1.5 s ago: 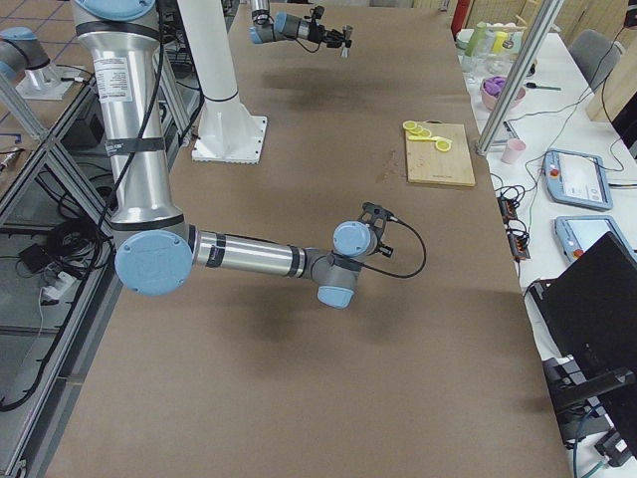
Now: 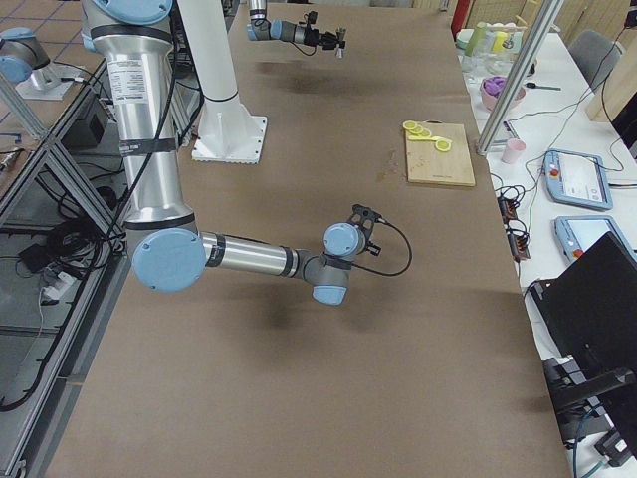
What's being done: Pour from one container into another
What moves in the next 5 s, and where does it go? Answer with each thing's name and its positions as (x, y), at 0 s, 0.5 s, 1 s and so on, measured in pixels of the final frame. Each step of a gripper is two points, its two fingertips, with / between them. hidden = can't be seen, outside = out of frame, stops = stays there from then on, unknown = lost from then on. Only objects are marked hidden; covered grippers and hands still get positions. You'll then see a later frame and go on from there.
steel double-cone jigger: (340, 44) (340, 47) (340, 50) (340, 53) (340, 57) stops
robot's left gripper: (344, 45)/(343, 47) (344, 46)/(344, 49) (344, 51)/(344, 53) (344, 53)/(344, 55) (343, 51)/(342, 57) (343, 51)/(342, 58) (341, 49)/(340, 58) (340, 46)/(339, 55) (339, 40)/(337, 49) (339, 27)/(337, 36) (345, 22)/(342, 31)
robot's right gripper: (358, 240)/(371, 246) (357, 242)/(370, 248) (357, 242)/(369, 249) (356, 243)/(368, 250) (353, 242)/(368, 250) (344, 240)/(368, 252) (338, 249)/(361, 265) (325, 277)/(346, 299) (313, 305)/(329, 333) (317, 318)/(328, 349) (331, 311)/(337, 343)

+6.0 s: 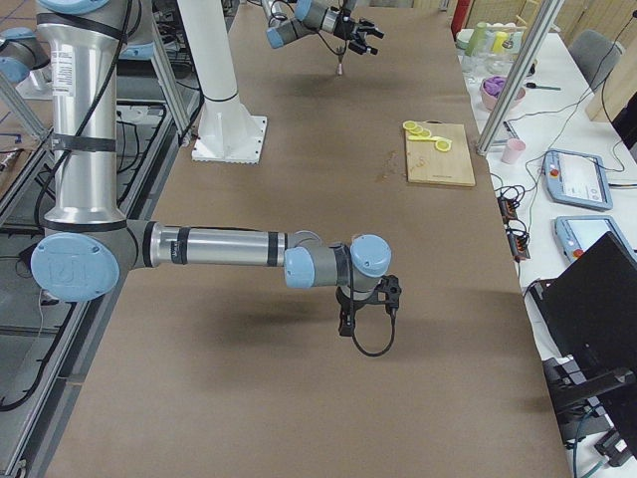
robot's left gripper: (382, 38)/(377, 53) (395, 44)/(387, 62) (402, 44)/(394, 63) (403, 41)/(395, 58) (405, 28)/(398, 41) (406, 10)/(400, 22) outside/(389, 6) outside outside stops
robot's right gripper: (344, 299)/(342, 330) (330, 318)/(328, 355) (326, 318)/(325, 356) (324, 320)/(322, 357) (325, 319)/(324, 357) (326, 317)/(326, 355) (324, 319)/(323, 356) (327, 316)/(326, 354) (331, 311)/(331, 348) (342, 298)/(347, 333) (353, 285)/(363, 318)

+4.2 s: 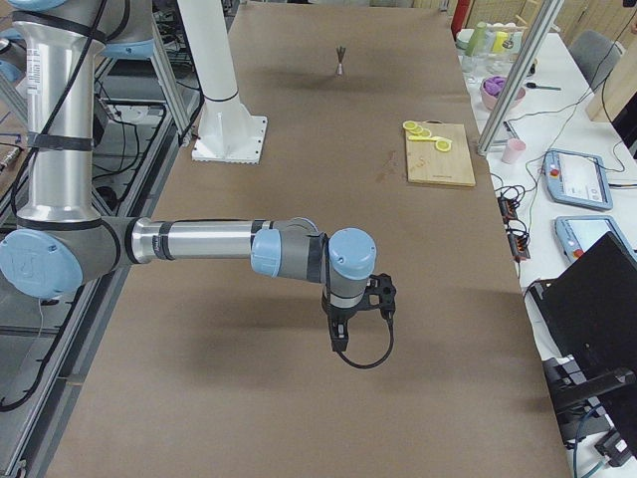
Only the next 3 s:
robot's right gripper: (334, 307)/(336, 343) (350, 290)/(358, 323) stops

